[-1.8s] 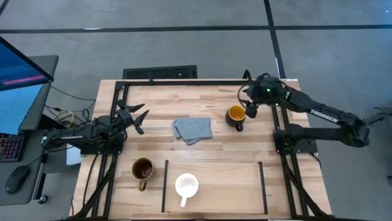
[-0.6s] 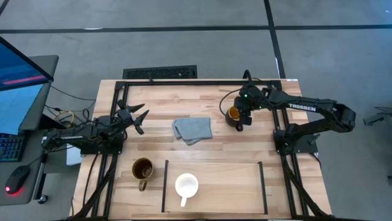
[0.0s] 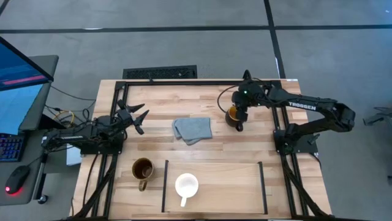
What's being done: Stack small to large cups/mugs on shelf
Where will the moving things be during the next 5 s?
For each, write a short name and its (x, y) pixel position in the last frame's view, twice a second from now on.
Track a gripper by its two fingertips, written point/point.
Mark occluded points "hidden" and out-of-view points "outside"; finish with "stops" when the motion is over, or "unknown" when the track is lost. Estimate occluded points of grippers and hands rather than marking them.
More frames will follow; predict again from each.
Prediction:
black mug with yellow interior: (236, 117) (236, 117) (236, 117) (235, 118) (235, 120) (233, 119) (233, 119) (233, 120) (233, 123) (233, 126) (229, 137)
robot's right gripper: (232, 105)/(233, 99) (235, 107)/(236, 102) (231, 109)/(232, 104) (233, 111)/(233, 108) (233, 111)/(233, 109) (230, 110)/(230, 108) (230, 110)/(230, 109) (231, 111)/(231, 110) (230, 106)/(230, 105) (234, 106)/(234, 105) (232, 129)/(232, 127)

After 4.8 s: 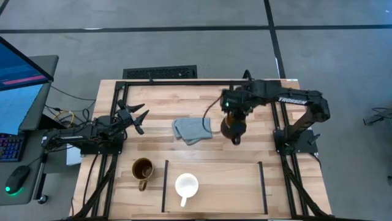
black mug with yellow interior: (233, 128) (223, 151) (214, 170) (214, 176) (216, 183) (215, 184) stops
robot's right gripper: (233, 117)/(233, 115) (230, 143)/(230, 141) (213, 156)/(213, 155) (216, 161)/(216, 159) (218, 168)/(218, 167) (217, 170)/(217, 169) (216, 171)/(217, 167) (216, 173)/(217, 169) (217, 175)/(217, 170) (216, 175)/(217, 168) (215, 176)/(217, 167)

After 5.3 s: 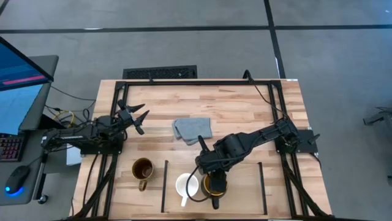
robot's right gripper: (216, 177)/(218, 167) (215, 176)/(217, 166) (215, 176)/(217, 166) (214, 176)/(216, 166) (215, 177)/(217, 168) (216, 179)/(218, 169) (217, 176)/(219, 166) (220, 147)/(221, 136) (226, 120)/(224, 108) (240, 114)/(238, 102) (250, 124)/(250, 113)

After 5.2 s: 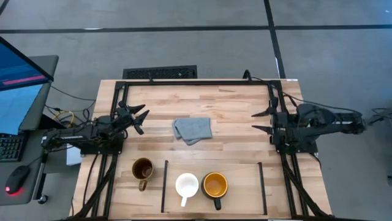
robot's left gripper: (146, 105)/(149, 110) (147, 107)/(150, 112) (149, 109)/(151, 114) (151, 118)/(152, 125) (149, 125)/(149, 131) (146, 137)/(147, 141) (146, 153)/(146, 156) (145, 155)/(145, 160) (144, 154)/(145, 159) (144, 157)/(144, 161) (143, 158)/(144, 163)

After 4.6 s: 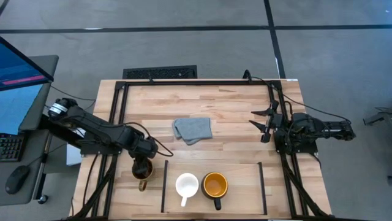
brown mug: (143, 171) (143, 171) (144, 171) (145, 170) (145, 169) (149, 160) (159, 138) (174, 129) (189, 121) (199, 120) (207, 123)
folded gray cloth: (192, 130) (192, 130) (192, 130) (192, 130) (192, 130) (192, 130) (192, 130) (200, 129) (208, 127) stops
robot's left gripper: (143, 157)/(144, 162) (144, 158)/(145, 162) (144, 160)/(145, 160) (144, 159)/(145, 160) (145, 158)/(145, 159) (150, 148)/(150, 149) (157, 128)/(158, 129) (172, 118)/(172, 118) (189, 111)/(189, 112) (201, 107)/(201, 108) (210, 112)/(210, 113)

